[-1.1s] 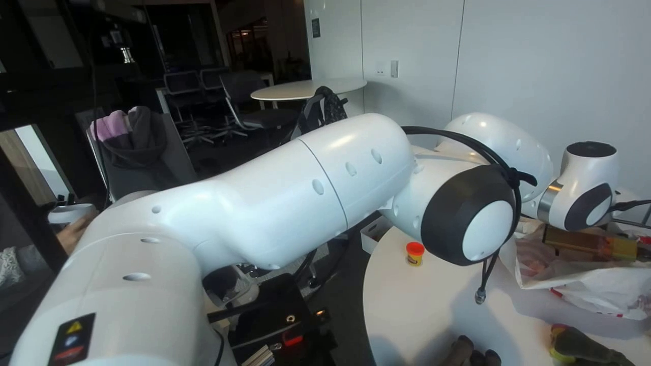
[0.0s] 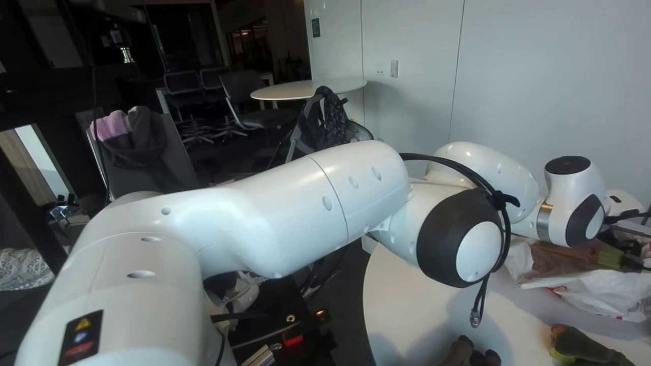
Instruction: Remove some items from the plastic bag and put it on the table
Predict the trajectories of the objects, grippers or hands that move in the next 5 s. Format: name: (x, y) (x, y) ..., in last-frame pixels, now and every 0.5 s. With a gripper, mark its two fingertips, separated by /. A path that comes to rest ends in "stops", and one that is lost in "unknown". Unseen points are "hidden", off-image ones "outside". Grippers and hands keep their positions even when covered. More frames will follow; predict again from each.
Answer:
gripper: (626, 268)/(579, 256) (635, 276)/(587, 262) (634, 279)/(587, 264) (630, 282)/(583, 267) (627, 276)/(581, 263) (625, 270)/(579, 257) (627, 270)/(583, 257) (615, 269)/(593, 262) (614, 270)/(586, 261) (619, 261)/(572, 247) (611, 235)/(558, 221)

